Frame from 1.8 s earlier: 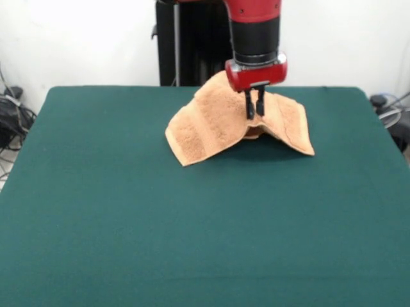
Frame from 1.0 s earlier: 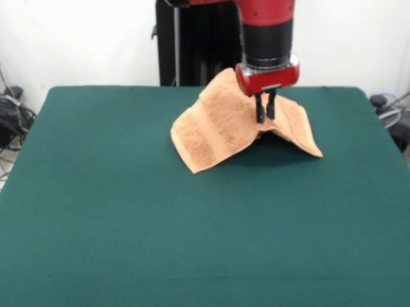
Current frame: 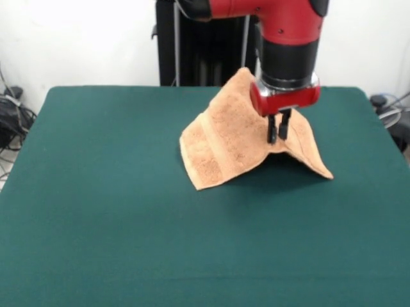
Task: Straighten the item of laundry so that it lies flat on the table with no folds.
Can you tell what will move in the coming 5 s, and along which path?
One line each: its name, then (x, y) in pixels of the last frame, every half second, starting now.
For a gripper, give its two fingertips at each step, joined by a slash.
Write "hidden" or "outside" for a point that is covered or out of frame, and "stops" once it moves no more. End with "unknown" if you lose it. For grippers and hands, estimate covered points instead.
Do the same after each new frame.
orange towel: (250, 135) (259, 148) (262, 153) (265, 155) (268, 158) (271, 162) (275, 170) (283, 178) (287, 182) stops
gripper: (280, 141)/(280, 141) (290, 164)/(290, 164) (290, 176)/(290, 176) (293, 175)/(293, 175) (299, 175)/(299, 175) (299, 185)/(299, 185) (305, 201)/(305, 201) (319, 214)/(319, 214) (324, 218)/(324, 218) (332, 216)/(308, 222) (331, 208)/(308, 214)

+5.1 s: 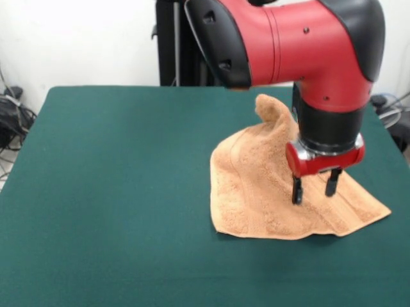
gripper: (330, 199)/(306, 206) (316, 174)/(293, 180) (293, 164)/(271, 169) (284, 164)/(262, 169) (287, 162)/(265, 168) (295, 138)/(272, 144) (302, 111)/(277, 116) (295, 104)/(270, 109) (272, 97)/(248, 101) (273, 96)/(249, 100) (280, 100)/(256, 105)

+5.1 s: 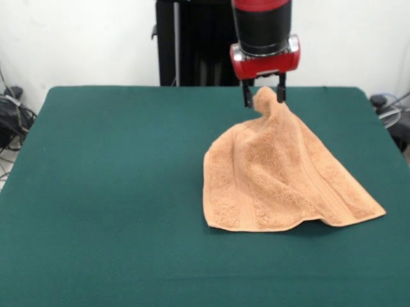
gripper: (280, 101)/(257, 106) (275, 103)/(252, 108) (273, 105)/(250, 110) (268, 107)/(246, 111) (265, 115)/(243, 120) (265, 120)/(243, 124) (257, 121)/(236, 124) (253, 132)/(232, 135) (256, 134)/(235, 137) (256, 136)/(235, 139) (253, 151)/(232, 154)

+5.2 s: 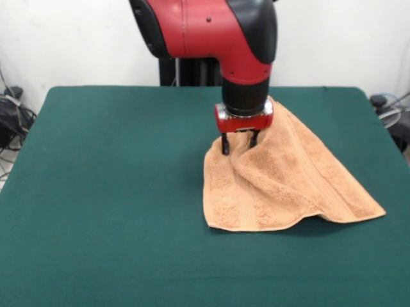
orange towel: (281, 177) (281, 177) (280, 177) (262, 174) (240, 170) stops
gripper: (252, 152)/(232, 154) (241, 154)/(241, 154) (240, 154)/(240, 154) (222, 136)/(222, 136) (200, 117)/(200, 117) (211, 117)/(194, 118) (207, 117)/(185, 118) (212, 116)/(190, 117) (229, 117)/(207, 119) (240, 113)/(219, 115) (253, 110)/(232, 112)

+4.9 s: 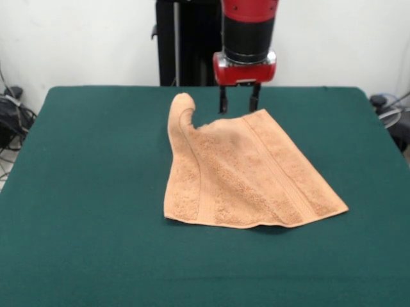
gripper: (250, 111)/(229, 113) (258, 110)/(237, 112) (255, 111)/(234, 113) (254, 119)/(234, 121) (250, 124)/(231, 126) (252, 124)/(233, 125) (248, 125)/(230, 127) (247, 124)/(229, 125) (254, 119)/(236, 120) (253, 110)/(235, 111) (252, 111)/(236, 112)

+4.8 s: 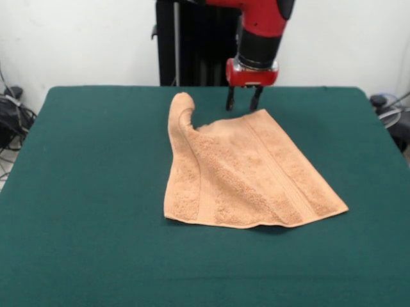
gripper: (252, 109)/(235, 110) (253, 111)/(236, 112) (257, 110)/(240, 110) (265, 92)/(248, 92) (261, 95)/(243, 95) (270, 101)/(252, 101) (274, 104)/(256, 105) (278, 108)/(260, 109) (276, 117)/(258, 119) (274, 120)/(256, 121) (274, 120)/(257, 122)

